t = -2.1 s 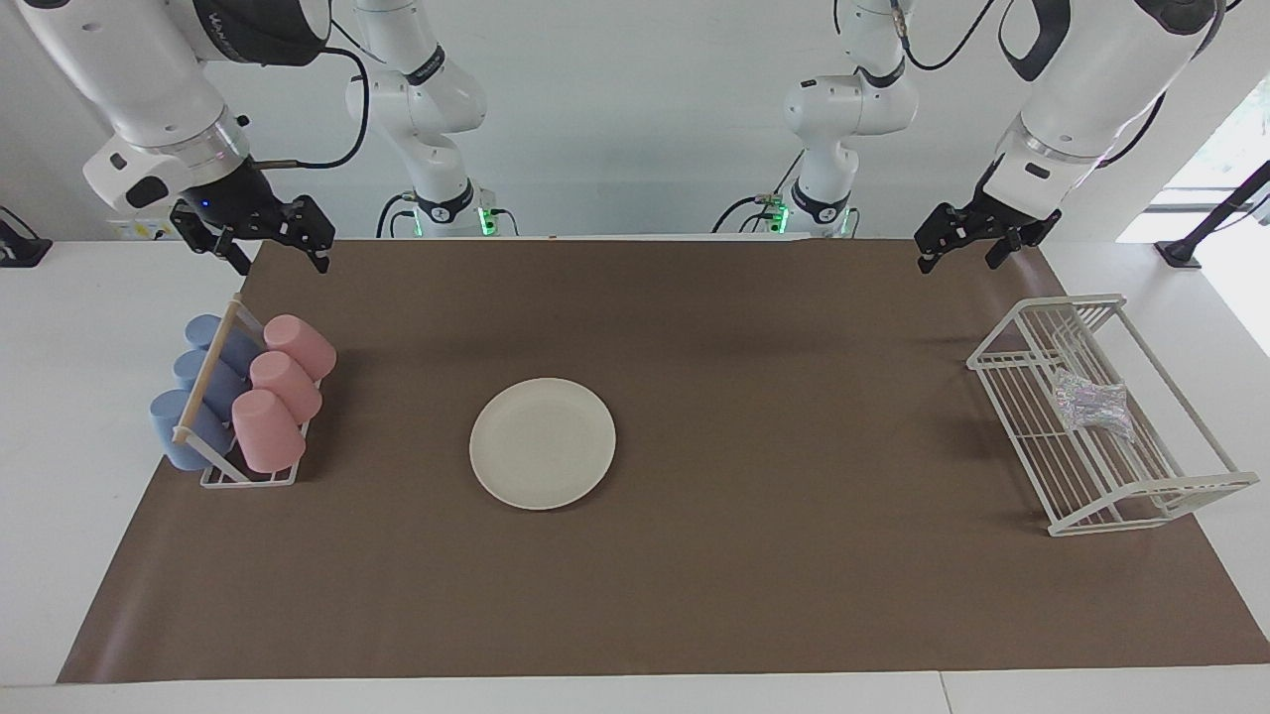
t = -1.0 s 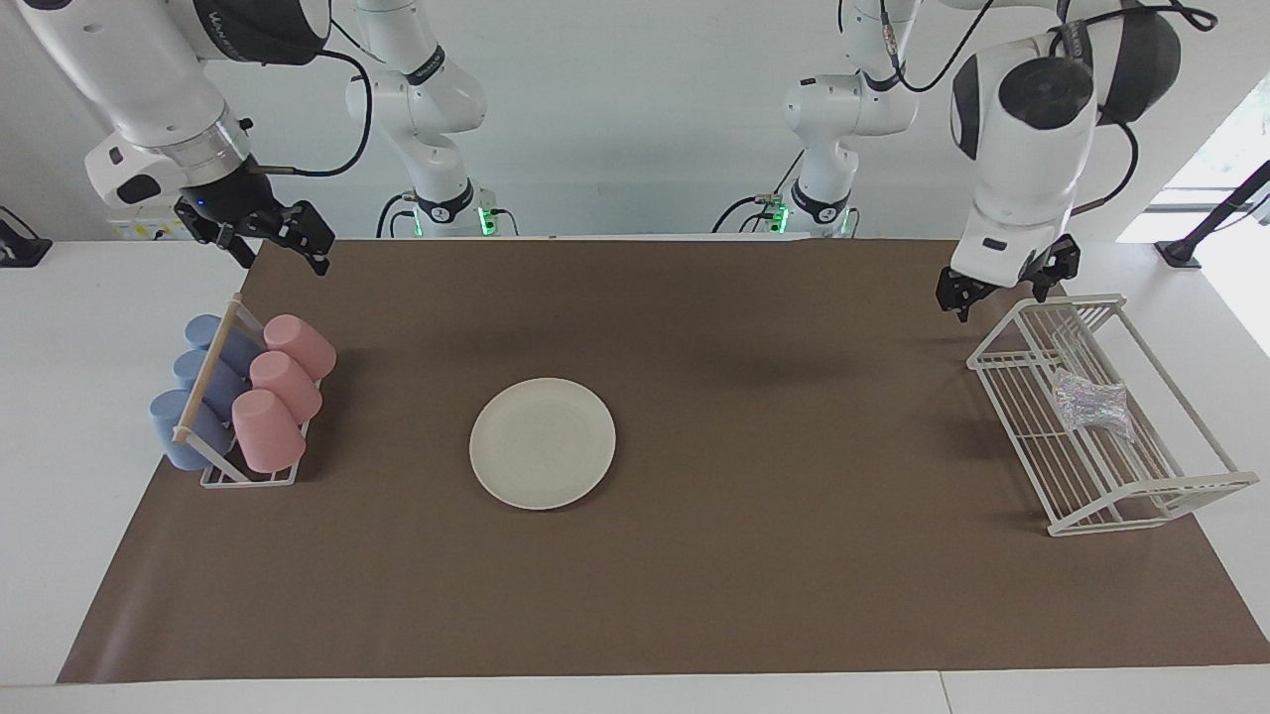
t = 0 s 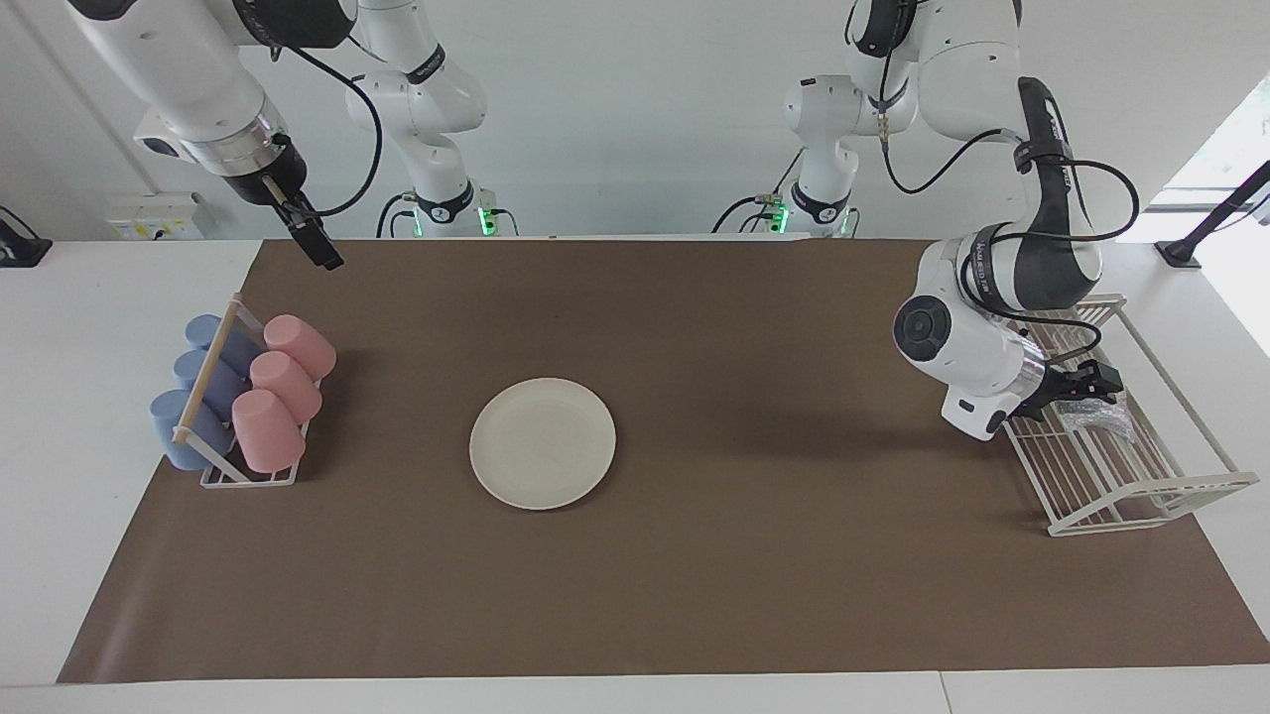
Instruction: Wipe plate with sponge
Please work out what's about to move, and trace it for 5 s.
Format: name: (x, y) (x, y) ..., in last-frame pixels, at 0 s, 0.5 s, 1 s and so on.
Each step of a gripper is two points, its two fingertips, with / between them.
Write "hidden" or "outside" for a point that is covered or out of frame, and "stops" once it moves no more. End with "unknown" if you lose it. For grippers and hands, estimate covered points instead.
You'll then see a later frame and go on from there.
silver mesh sponge: (1091, 405) (1099, 407) (1077, 403) (960, 354) (842, 283) (743, 251) (680, 233) (651, 232) stops
robot's left gripper: (1044, 415)/(1112, 397) (1077, 412)/(1084, 410) (1067, 405)/(1071, 404) (954, 336)/(957, 335) (863, 276)/(864, 276) (775, 244)/(775, 245) (704, 223)/(705, 225) (677, 225)/(677, 226) stops
robot's right gripper: (305, 216)/(335, 264) (341, 210)/(351, 266) (359, 207)/(365, 264) (379, 206)/(385, 261) (440, 207)/(444, 261) (477, 221)/(479, 271) (520, 214)/(522, 263) (610, 207)/(613, 249) (630, 212)/(635, 252) (641, 224)/(645, 247) (644, 236)/(645, 240)

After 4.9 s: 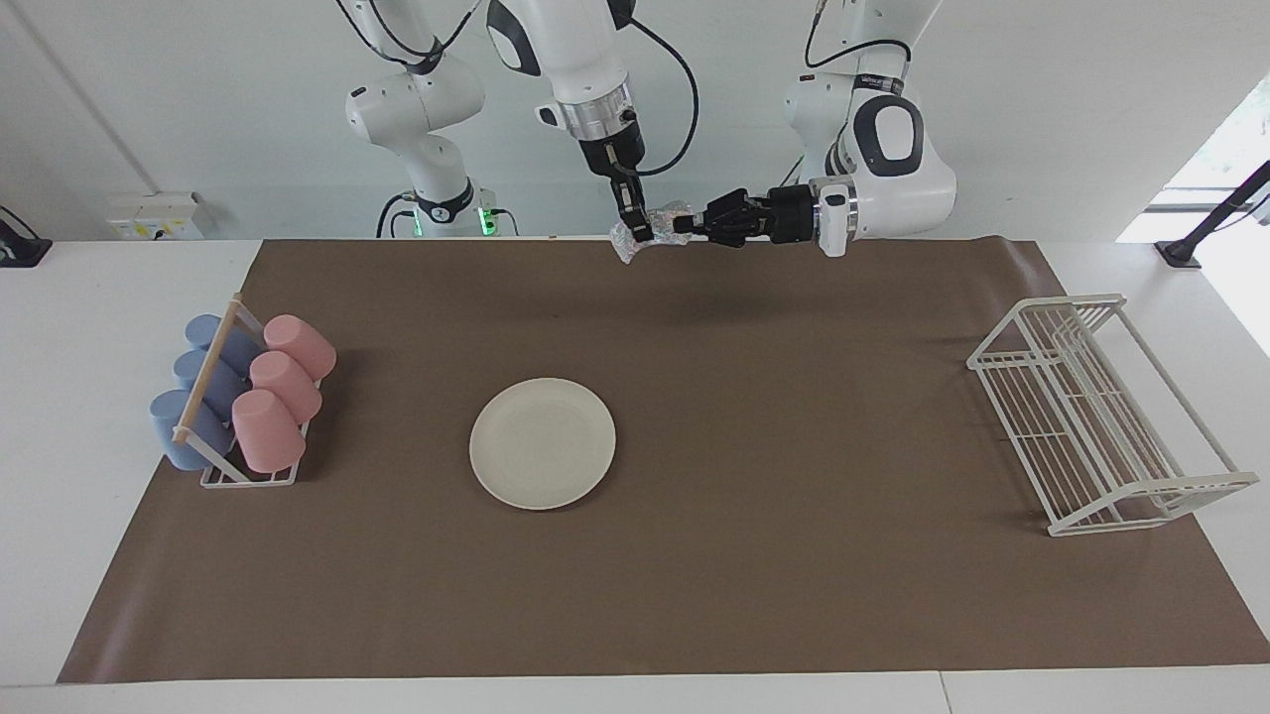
silver mesh sponge: (649, 234) (649, 234) (595, 336) (580, 411) (545, 425) (543, 431) (554, 434) (550, 436) (573, 429) (584, 401) (576, 335)
robot's left gripper: (675, 226)/(675, 227) (678, 213)/(679, 233) (685, 206)/(686, 237) (712, 234)/(723, 262) (787, 274)/(816, 294) (854, 290)/(901, 302) (865, 292)/(912, 303) (865, 292)/(913, 303) (866, 292)/(913, 303) (866, 293)/(913, 303) (835, 284)/(871, 295)
robot's right gripper: (644, 235)/(645, 240) (643, 237)/(644, 241) (587, 337)/(588, 341) (577, 412)/(577, 416) (535, 430)/(536, 434) (530, 435)/(531, 439) (561, 433)/(563, 436) (513, 450)/(515, 453) (579, 432)/(581, 435) (580, 421)/(581, 425) (571, 345)/(572, 349)

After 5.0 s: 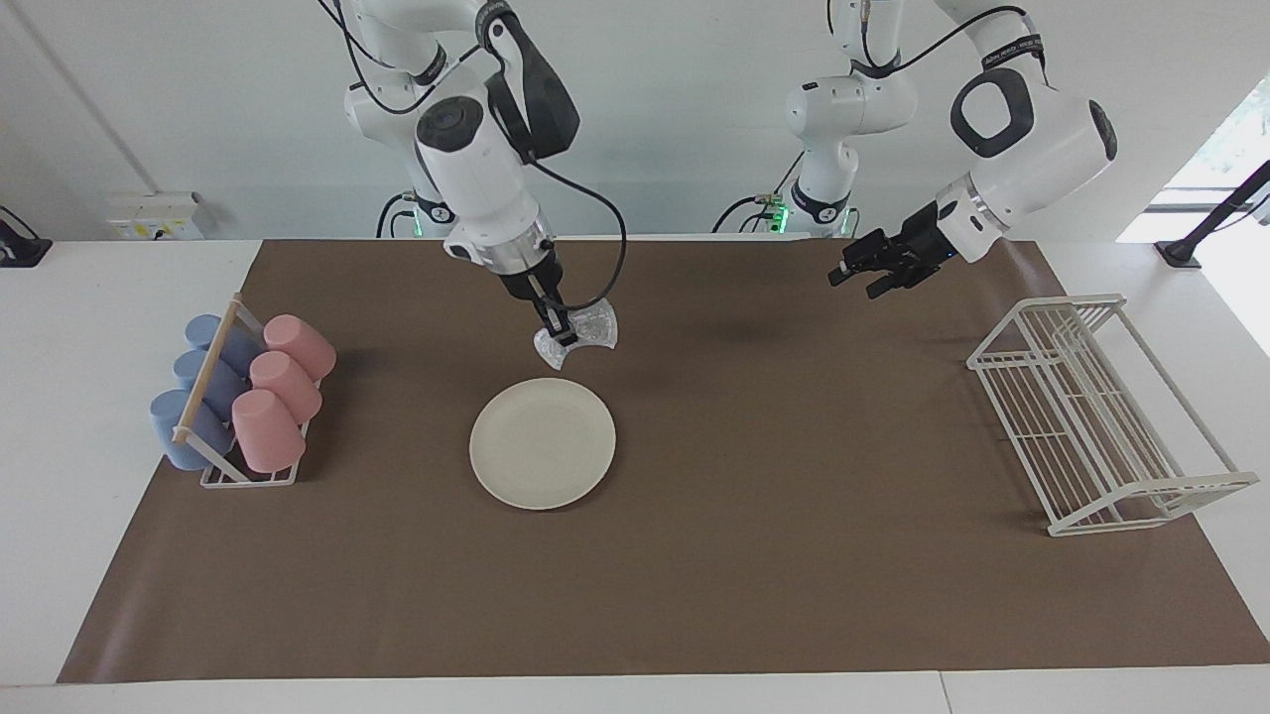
silver mesh sponge: (575, 333) (579, 253) (602, 227) (601, 226) (601, 226) (601, 228) (608, 235) (653, 269) (748, 309) (842, 327) (939, 345)
robot's left gripper: (834, 283)/(869, 295) (779, 247)/(793, 269) (718, 211)/(722, 239) (666, 203)/(671, 234) (632, 202)/(638, 232) (620, 216)/(621, 220) (623, 218)/(623, 220) (672, 262)/(673, 263) (758, 300)/(759, 301) (844, 325)/(846, 324) (947, 315)/(951, 314)
robot's right gripper: (570, 342)/(572, 346) (568, 255)/(569, 260) (595, 228)/(596, 233) (593, 230)/(594, 234) (593, 230)/(594, 234) (593, 230)/(594, 235) (579, 214)/(590, 239) (472, 216)/(514, 250) (337, 242)/(399, 260) (294, 258)/(366, 257) (252, 267)/(324, 266)

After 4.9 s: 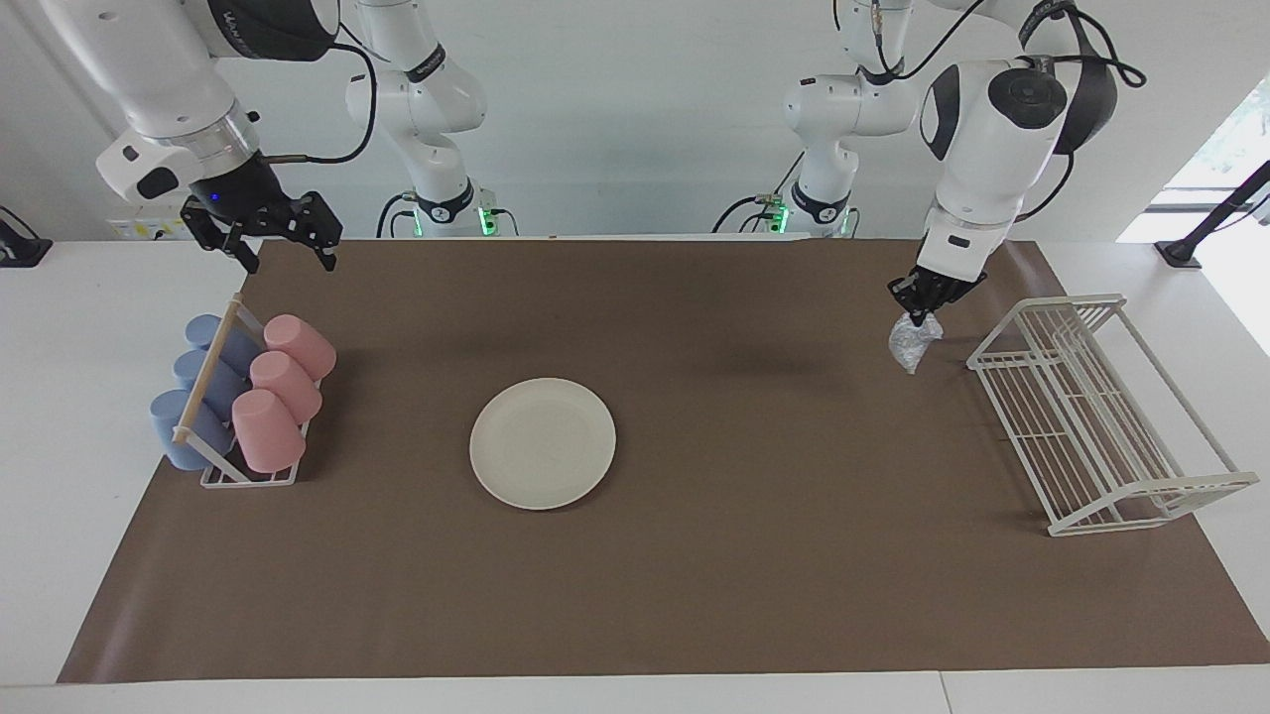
silver mesh sponge: (913, 341) (1020, 355) (1127, 369) (1119, 394) (1108, 407) (1105, 411) stops
robot's left gripper: (913, 322)/(917, 322) (1058, 306)/(1062, 304) (1135, 354)/(1140, 352) (1108, 394)/(1112, 392) (1096, 404)/(1099, 402) (1084, 412)/(1106, 396) (1062, 422)/(1117, 381) (1041, 395)/(1105, 357) (976, 352)/(1034, 324) (933, 275)/(992, 265) (910, 266)/(971, 260)

